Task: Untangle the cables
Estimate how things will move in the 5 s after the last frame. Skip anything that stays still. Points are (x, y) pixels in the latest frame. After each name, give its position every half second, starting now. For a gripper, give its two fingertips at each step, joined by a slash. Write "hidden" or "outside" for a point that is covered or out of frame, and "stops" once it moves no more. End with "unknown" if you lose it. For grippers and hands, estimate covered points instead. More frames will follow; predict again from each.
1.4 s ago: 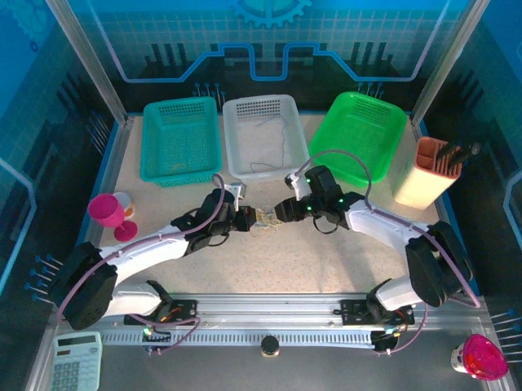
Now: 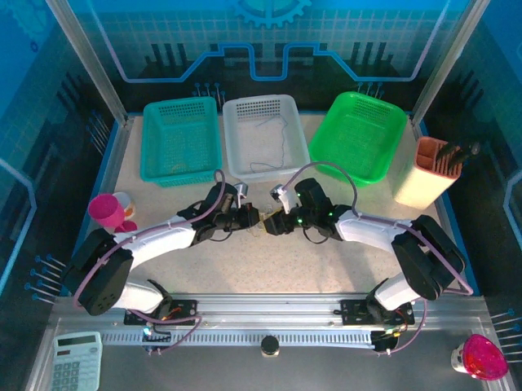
blue cable: (263, 218) (262, 217) (262, 216) (259, 213) (259, 213) (259, 213) (261, 211) (263, 209) (266, 211) (268, 198) (271, 176)
robot's left gripper: (259, 216)/(259, 216) (262, 211)/(262, 211) (260, 211)/(265, 210) (231, 214)/(247, 205) (240, 229)/(252, 221) (248, 225)/(256, 219) (253, 214)/(253, 214) (257, 203)/(257, 203) (260, 204)/(260, 204) (261, 176)/(262, 176) (256, 149)/(256, 149)
robot's right gripper: (263, 224)/(270, 218) (266, 229)/(273, 223) (266, 224)/(267, 223) (267, 224)/(267, 224) (267, 225)/(267, 224) (266, 224)/(267, 224) (266, 223)/(266, 223) (271, 221)/(282, 213) (257, 206)/(267, 200) (271, 217)/(273, 216) (273, 220)/(275, 219)

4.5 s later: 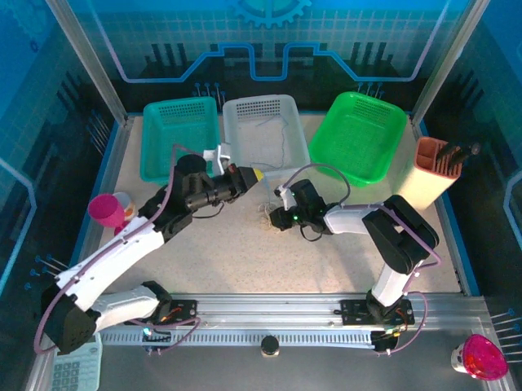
blue cable: (268, 198) (271, 176) (274, 155) (277, 134) (273, 139) (269, 144) (266, 151) (267, 160) stops
robot's left gripper: (261, 175)/(262, 175) (256, 149)/(256, 149) (256, 124)/(256, 124) (248, 91)/(248, 91) (245, 76)/(245, 76) (259, 92)/(259, 92) (257, 103)/(271, 96) (247, 106)/(265, 99) (230, 194)/(249, 186) (219, 212)/(237, 201) (220, 213)/(238, 201)
robot's right gripper: (271, 218)/(274, 217) (273, 220)/(275, 219) (273, 221)/(275, 220) (273, 221)/(275, 220) (271, 221)/(279, 219) (271, 206)/(283, 200) (281, 174)/(305, 166) (298, 159)/(325, 157) (285, 197)/(297, 197) (271, 210)/(280, 209) (269, 207)/(279, 205)

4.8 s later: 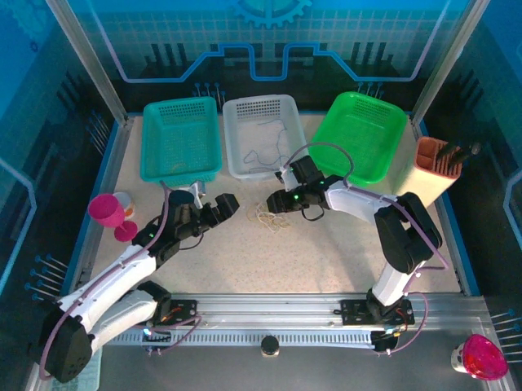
robot's left gripper: (220, 213)/(238, 202) (228, 218)/(245, 205) (252, 221)/(260, 212) (259, 218)/(264, 211) (263, 212)/(264, 212) (275, 198)/(275, 198) (262, 198)/(271, 197) (258, 200)/(274, 205) (261, 206)/(273, 213) (263, 211)/(273, 218) (267, 214)/(269, 216)
robot's right gripper: (269, 207)/(278, 206) (270, 208)/(281, 205) (278, 211)/(289, 209) (282, 213)/(293, 210) (279, 212)/(290, 209) (276, 214)/(287, 211) (277, 211)/(287, 209) (286, 212)/(297, 210) (284, 215)/(295, 213) (284, 213)/(295, 212) (283, 210)/(293, 209)

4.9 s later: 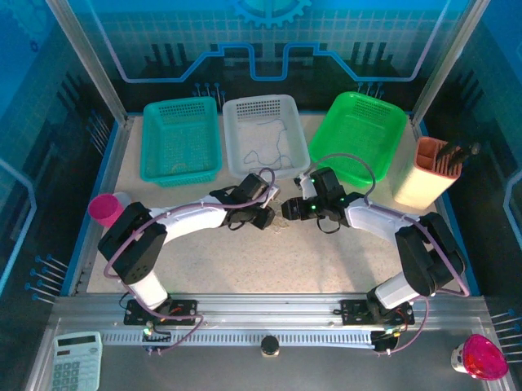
white cable: (273, 215) (273, 215) (273, 214) (274, 213) (273, 213) (272, 212) (276, 209) (279, 207) (282, 203) (284, 199) (286, 194)
white cable: (272, 215) (270, 216) (269, 218) (268, 218) (268, 218) (268, 218) (272, 217) (276, 216) (280, 214) (283, 212) (287, 210)
yellow cable: (275, 218) (272, 221) (269, 223) (268, 223) (267, 222) (267, 222) (273, 220) (278, 219) (282, 216) (288, 213) (293, 209)
robot's left gripper: (265, 214)/(270, 217) (269, 205)/(269, 205) (268, 205)/(269, 205) (267, 198)/(267, 198) (265, 199)/(265, 199) (268, 195)/(268, 195) (267, 193)/(267, 193) (247, 206)/(264, 204) (250, 204)/(265, 201) (256, 200)/(273, 199) (271, 193)/(287, 194)
robot's right gripper: (283, 211)/(293, 209) (281, 212)/(292, 211) (279, 211)/(289, 211) (282, 211)/(293, 211) (282, 200)/(292, 197) (266, 214)/(276, 209) (274, 214)/(274, 214) (276, 190)/(276, 190) (274, 185)/(274, 184) (273, 172)/(273, 172) (272, 175)/(273, 175)

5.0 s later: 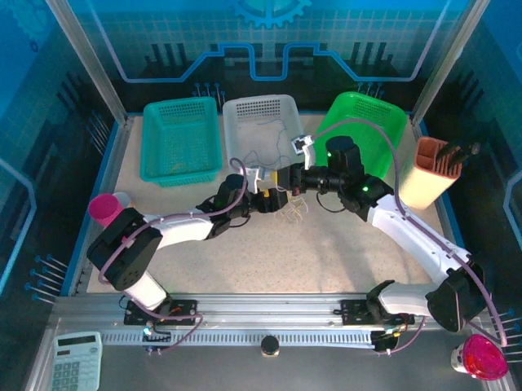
white cable: (286, 194) (283, 195) (280, 196) (277, 187) (283, 156) (322, 106) (359, 100) (365, 105) (336, 135) (353, 141) (356, 146)
white cable: (287, 210) (279, 214) (272, 218) (267, 222) stops
yellow cable: (293, 209) (288, 210) (284, 210) (279, 212) (275, 215) (273, 215) (274, 215) (277, 221) stops
robot's left gripper: (271, 193)/(288, 194) (272, 195)/(288, 196) (272, 193)/(288, 194) (279, 194)/(284, 195) (272, 212)/(275, 212) (272, 214)/(273, 214) (270, 214)/(276, 213) (268, 200)/(282, 200) (261, 197)/(279, 197) (254, 193)/(273, 193) (244, 197)/(265, 194)
robot's right gripper: (272, 175)/(272, 175) (271, 176)/(271, 176) (269, 178)/(269, 178) (264, 162)/(264, 162) (272, 111)/(272, 111) (313, 66)/(313, 66) (346, 40)/(347, 40) (346, 63)/(347, 63) (344, 91)/(344, 91) (335, 108)/(348, 114) (327, 122)/(344, 129)

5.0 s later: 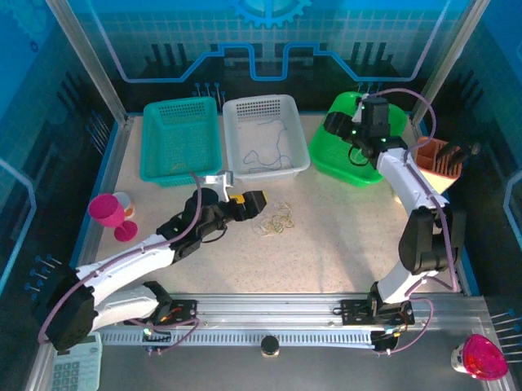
white cable: (268, 222) (268, 222) (268, 222) (268, 222) (267, 222) (265, 215) (265, 207) (270, 201) (272, 196) (262, 192) (258, 187)
yellow cable: (278, 219) (278, 221) (278, 222) (278, 222) (278, 222) (277, 219) (274, 217) (270, 216) stops
robot's left gripper: (244, 197)/(265, 194) (225, 212)/(248, 203) (217, 219)/(240, 207) (193, 220)/(212, 203) (192, 222)/(211, 204) (192, 222)/(212, 205) (208, 208)/(229, 200) (242, 186)/(261, 187) (253, 183)/(271, 187) (237, 187)/(255, 193) (251, 174)/(269, 180)
robot's right gripper: (328, 121)/(345, 129) (279, 194)/(296, 191) (267, 210)/(279, 205) (247, 215)/(257, 209) (247, 214)/(254, 210) (249, 205)/(249, 205) (255, 178)/(255, 177) (258, 168)/(258, 167) (258, 167)/(258, 167) (256, 160)/(256, 159) (250, 160)/(251, 160)

